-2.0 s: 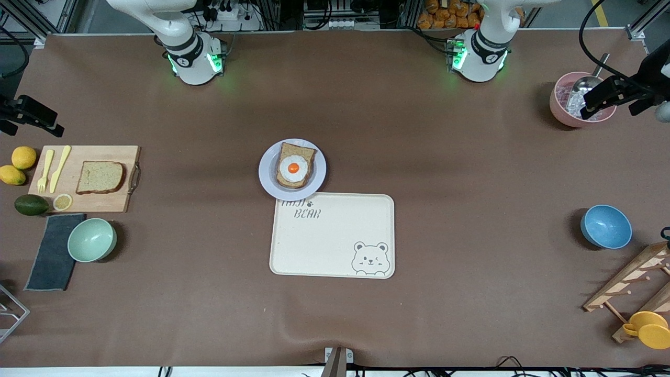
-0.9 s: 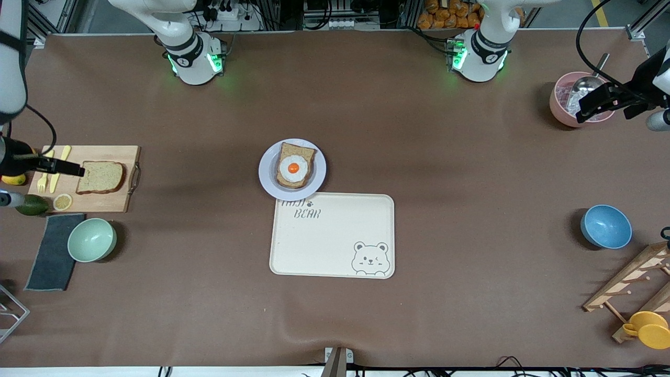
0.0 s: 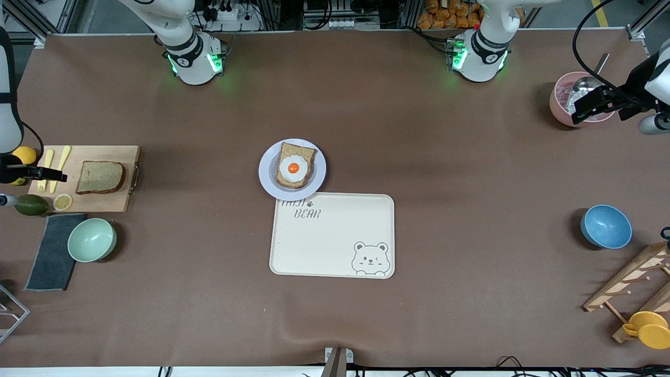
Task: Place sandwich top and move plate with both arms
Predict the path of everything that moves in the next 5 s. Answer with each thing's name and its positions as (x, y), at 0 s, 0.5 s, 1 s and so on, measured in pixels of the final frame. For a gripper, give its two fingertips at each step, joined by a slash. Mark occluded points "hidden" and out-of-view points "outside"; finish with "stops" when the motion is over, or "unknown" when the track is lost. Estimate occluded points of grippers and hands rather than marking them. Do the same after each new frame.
plain bread slice: (100, 177) (100, 177) (100, 177) (100, 177) (100, 177) (100, 177) (98, 178) (95, 179) (88, 180) (99, 179) (154, 177)
robot's left gripper: (575, 121)/(618, 117) (571, 123)/(613, 119) (568, 124)/(610, 121) (553, 122)/(596, 119) (552, 123)/(595, 121) (552, 124)/(595, 122) (552, 125)/(594, 122) (552, 128)/(594, 125) (551, 128)/(593, 125) (548, 133)/(589, 130) (546, 135)/(586, 133)
robot's right gripper: (35, 177)/(64, 179) (50, 174)/(76, 176) (62, 175)/(87, 177) (65, 176)/(90, 176) (67, 176)/(90, 176) (81, 177)/(87, 177) (82, 177)/(83, 177) (74, 178)/(75, 178) (64, 176)/(65, 176) (65, 176)/(67, 176) (112, 185)/(113, 185)

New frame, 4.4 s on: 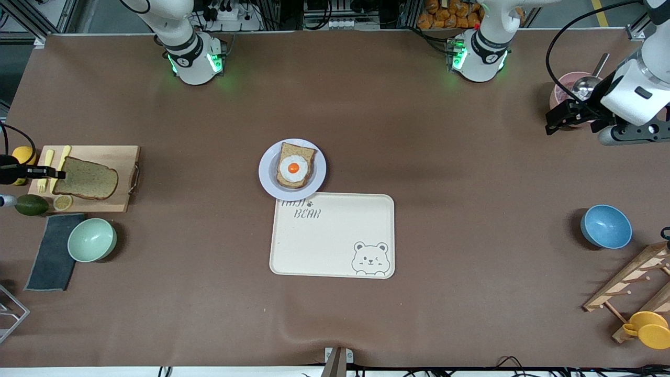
plain bread slice: (86, 179) (140, 178) (195, 176) (239, 177) (263, 176) (272, 174) (276, 171) stops
robot's left gripper: (549, 132)/(590, 129) (546, 135)/(587, 132) (542, 136)/(582, 134) (544, 136)/(582, 132) (541, 132)/(577, 127) (533, 130)/(568, 125) (528, 128)/(562, 124) (521, 134)/(554, 130) (503, 142)/(537, 140) (463, 148)/(490, 147) (395, 165)/(418, 163)
robot's right gripper: (63, 175)/(64, 175) (97, 184)/(98, 184) (168, 179)/(169, 179) (222, 176)/(223, 176) (243, 173)/(245, 173) (254, 169)/(255, 169) (259, 165)/(260, 165) (257, 163)/(263, 163) (239, 171)/(256, 171) (179, 193)/(201, 191) (121, 191)/(149, 188)

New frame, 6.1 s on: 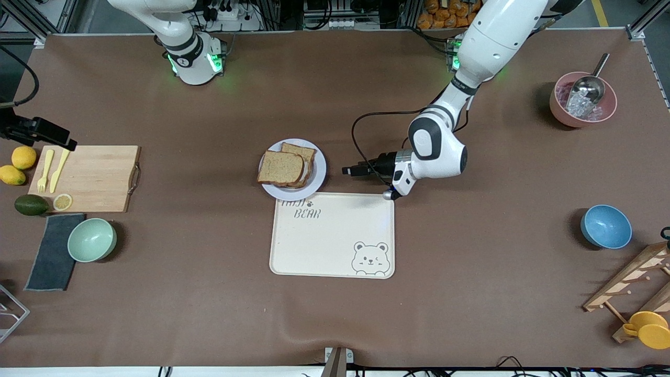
plain bread slice: (281, 169) (281, 169) (281, 169) (281, 169) (281, 169) (280, 169) (279, 170) (278, 172) (273, 176) (265, 172) (288, 194)
round white plate: (292, 170) (292, 170) (292, 170) (292, 170) (292, 170) (292, 170) (291, 170) (290, 173) (286, 177) (279, 173) (300, 194)
bread slice with egg topping: (295, 165) (295, 165) (295, 165) (295, 165) (295, 165) (295, 165) (295, 166) (294, 169) (290, 173) (283, 169) (303, 189)
fried egg: (294, 168) (294, 168) (294, 168) (294, 168) (294, 168) (294, 168) (293, 169) (292, 171) (288, 175) (281, 171) (302, 191)
robot's left gripper: (343, 171)/(358, 165) (329, 172)/(342, 169) (318, 171)/(328, 170) (317, 172)/(326, 173) (314, 172)/(320, 174) (313, 172)/(318, 174) (314, 173)/(315, 174) (313, 175)/(314, 176) (309, 179)/(310, 179) (303, 176)/(304, 177) (311, 190)/(312, 191)

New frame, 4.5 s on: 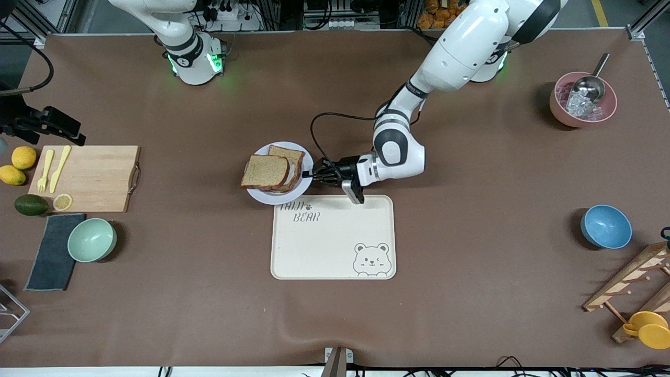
plain bread slice: (265, 172) (289, 196) (313, 220) (335, 241) (341, 244) (345, 246) stops
round white plate: (278, 173) (302, 195) (325, 218) (346, 238) (351, 240) (355, 241) stops
bread slice with egg topping: (283, 169) (304, 190) (326, 211) (345, 230) (350, 232) (354, 235) (352, 235) (353, 235) (356, 232) stops
fried egg: (281, 171) (303, 192) (326, 214) (346, 233) (351, 236) (355, 238) (353, 238) (354, 238) (357, 235) stops
robot's left gripper: (303, 176)/(303, 177) (313, 191)/(314, 192) (345, 217)/(345, 218) (374, 234)/(375, 235) (379, 238)/(380, 239) (380, 237)/(380, 237) (377, 236)/(379, 238) (383, 235)/(388, 238) (388, 228)/(394, 229) (398, 223)/(407, 224) (434, 215)/(453, 216)
robot's right gripper: (40, 140)/(82, 142) (40, 140)/(82, 141) (40, 140)/(82, 141) (41, 140)/(85, 141) (42, 140)/(87, 141) (25, 140)/(69, 144) (11, 141)/(54, 146) (4, 140)/(45, 144) (21, 140)/(62, 142) stops

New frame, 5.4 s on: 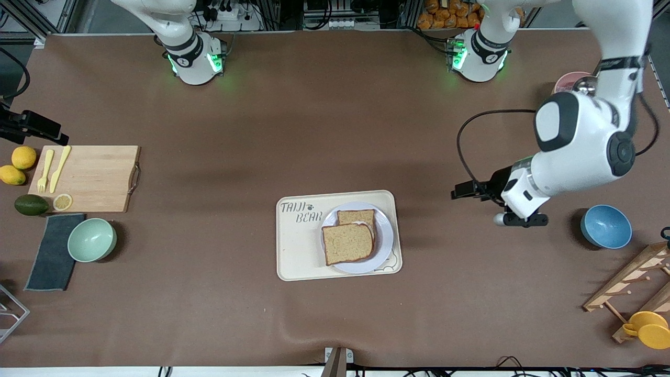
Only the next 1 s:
robot's left gripper: (454, 196)/(481, 197) (520, 160)/(561, 160) (544, 140)/(590, 139)

